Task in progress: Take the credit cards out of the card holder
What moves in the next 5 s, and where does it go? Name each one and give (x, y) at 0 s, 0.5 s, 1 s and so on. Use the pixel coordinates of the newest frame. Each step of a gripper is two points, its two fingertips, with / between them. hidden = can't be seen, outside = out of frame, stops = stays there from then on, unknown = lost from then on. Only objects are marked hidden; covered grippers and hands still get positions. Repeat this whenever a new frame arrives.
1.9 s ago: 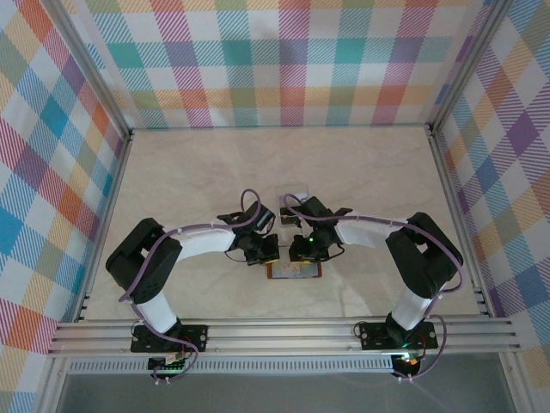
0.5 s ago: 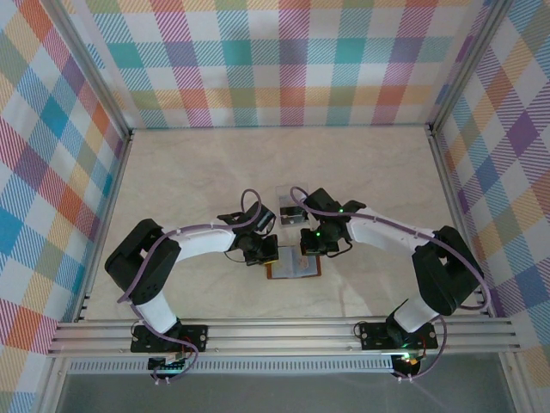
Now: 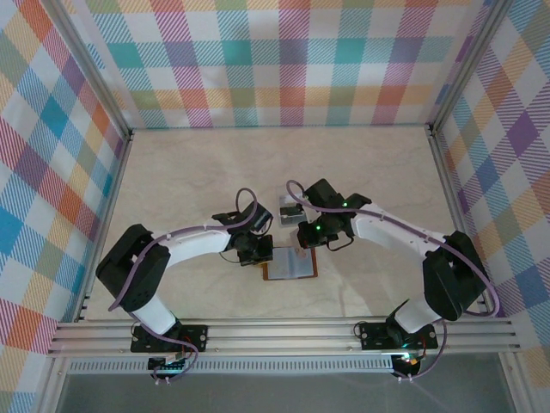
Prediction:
pale pink credit card: (298, 244) (300, 244) (299, 216) (293, 193) (290, 189) stops
robot's left gripper: (272, 262)/(272, 262) (267, 262)/(268, 262) (263, 264)/(263, 264) (258, 265)/(259, 265) (254, 266)/(254, 266) stops
robot's right gripper: (305, 239)/(305, 239) (306, 238)/(306, 237) (309, 214)/(309, 213) (302, 189)/(302, 189) (298, 184)/(298, 184) (298, 189)/(298, 187) (296, 183)/(295, 178) (293, 175)/(292, 167) (293, 177)/(291, 168) (291, 179)/(290, 170) (293, 172)/(298, 161)

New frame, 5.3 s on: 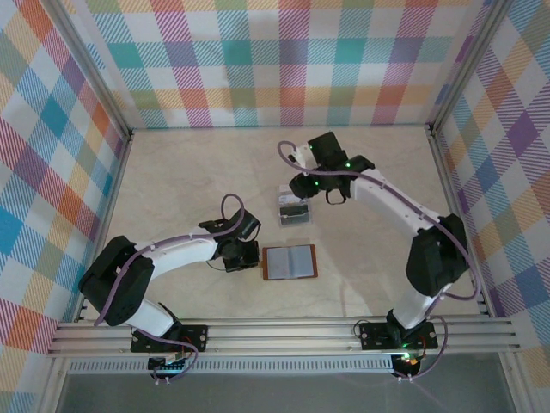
robot's left gripper: (255, 266)/(256, 266) (260, 260)/(261, 260) (267, 263)/(268, 263) stops
robot's right gripper: (298, 183)/(307, 176) (296, 215)/(303, 216) (291, 239)/(295, 240) (280, 255)/(283, 256) (275, 261)/(277, 261) (275, 260)/(280, 260) (278, 258)/(286, 258) (290, 258)/(300, 257) (302, 257)/(313, 254) (308, 255)/(319, 252) (308, 255)/(319, 252)

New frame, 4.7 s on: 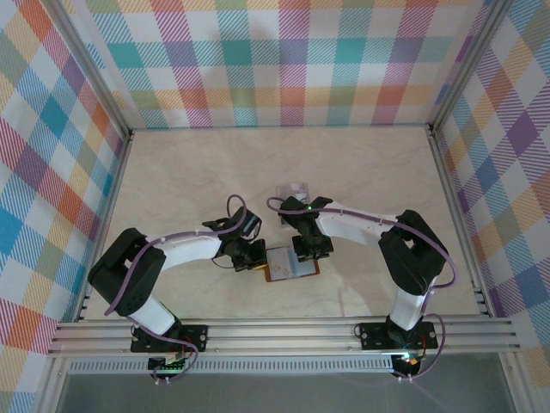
robot's right gripper: (308, 255)/(319, 252) (306, 250)/(317, 247) (292, 247)/(298, 246) (286, 257)/(290, 257) (289, 258)/(293, 258) (289, 258)/(294, 257) (292, 257)/(298, 257) (290, 257)/(297, 256) (289, 258)/(295, 258) (290, 259)/(293, 259) (293, 256)/(294, 256)

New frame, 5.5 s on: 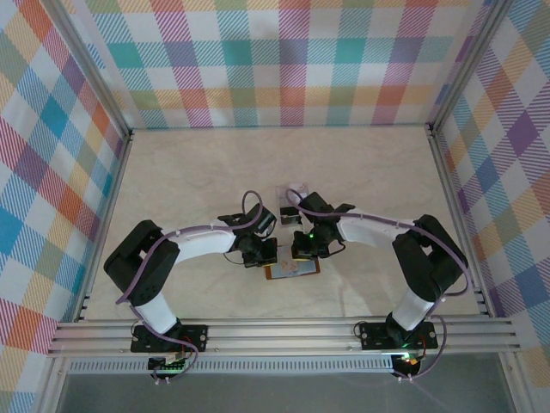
pale pink credit card: (288, 260) (290, 259) (294, 258) (298, 251) (300, 244) (298, 222) (295, 193) (292, 183) stops
robot's left gripper: (276, 265)/(276, 265) (276, 265)/(276, 265) (276, 265)/(276, 265) (272, 264)/(273, 264) (268, 263)/(269, 263) (262, 261)/(263, 262) (250, 266)/(252, 266) (246, 269)/(248, 269) (245, 270)/(247, 271) (243, 269)/(247, 270) (215, 229)/(244, 241)
robot's right gripper: (297, 254)/(298, 254) (290, 253)/(292, 253) (300, 252)/(301, 252) (305, 245)/(305, 245) (306, 240)/(306, 240) (309, 218)/(309, 218) (306, 188)/(306, 187) (301, 180)/(301, 180) (301, 186)/(301, 184) (298, 181)/(297, 172) (310, 192)/(322, 164)

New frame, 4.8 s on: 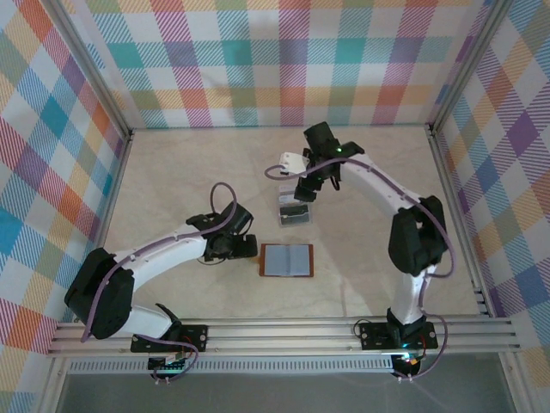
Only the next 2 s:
robot's left gripper: (225, 249)/(250, 259) (191, 217)/(220, 228) (167, 217)/(194, 228) (174, 201)/(202, 209) (181, 196)/(209, 207)
robot's right gripper: (302, 189)/(306, 162) (334, 203)/(356, 182) (355, 206)/(383, 198) (365, 200)/(393, 199) (365, 197)/(393, 195)

